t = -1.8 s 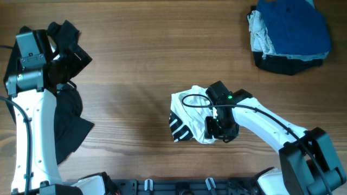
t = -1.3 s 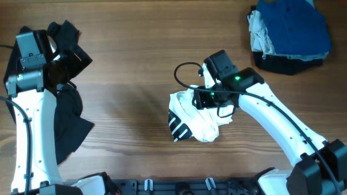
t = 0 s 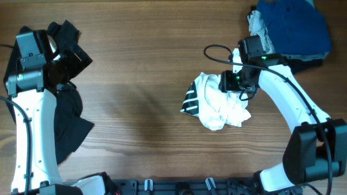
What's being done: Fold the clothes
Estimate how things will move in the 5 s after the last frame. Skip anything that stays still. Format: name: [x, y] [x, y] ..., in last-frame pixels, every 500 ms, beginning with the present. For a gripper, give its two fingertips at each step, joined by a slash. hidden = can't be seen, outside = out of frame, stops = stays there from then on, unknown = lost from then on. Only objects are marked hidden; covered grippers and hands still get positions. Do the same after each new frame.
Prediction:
white shirt with black stripes: [216, 101] [216, 101] [213, 101] [207, 83] [239, 31] [286, 9] [296, 15] [297, 21] [297, 21] [296, 21] [293, 23]
robot's left gripper: [64, 74]/[86, 55] [64, 74]/[86, 55] [65, 76]/[87, 57] [65, 76]/[87, 57] [65, 76]/[87, 57] [65, 77]/[87, 58] [70, 79]/[91, 61] [71, 77]/[92, 60] [71, 77]/[91, 59] stops
robot's right gripper: [220, 86]/[237, 87] [228, 85]/[252, 94] [221, 95]/[238, 104] [218, 86]/[219, 87] [245, 22]/[246, 22] outside [304, 18]/[304, 24] [332, 8]/[328, 25] [329, 11]/[344, 22] outside [297, 14]/[321, 21]

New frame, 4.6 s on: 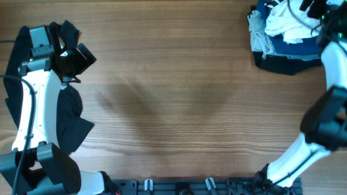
robot's right gripper: outside [297, 14]/[321, 21] outside [270, 20]/[313, 4] [265, 42]/[292, 55] [268, 56]/[296, 75] [266, 40]/[304, 39] [252, 69]/[289, 60] [235, 100]/[268, 88] [233, 107]/[264, 96] [235, 106]/[265, 98]

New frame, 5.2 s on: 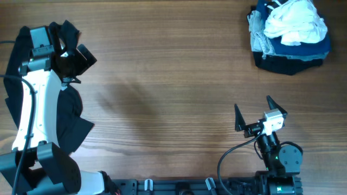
robot's left gripper: [70, 75]/[91, 57] [70, 75]/[91, 57] [71, 75]/[92, 57] [74, 60]/[100, 45] [78, 76]/[106, 69] [83, 93]/[111, 91] [78, 97]/[108, 97] [83, 97]/[111, 98] [89, 99]/[116, 99] [93, 105]/[118, 102] [93, 105]/[118, 102]

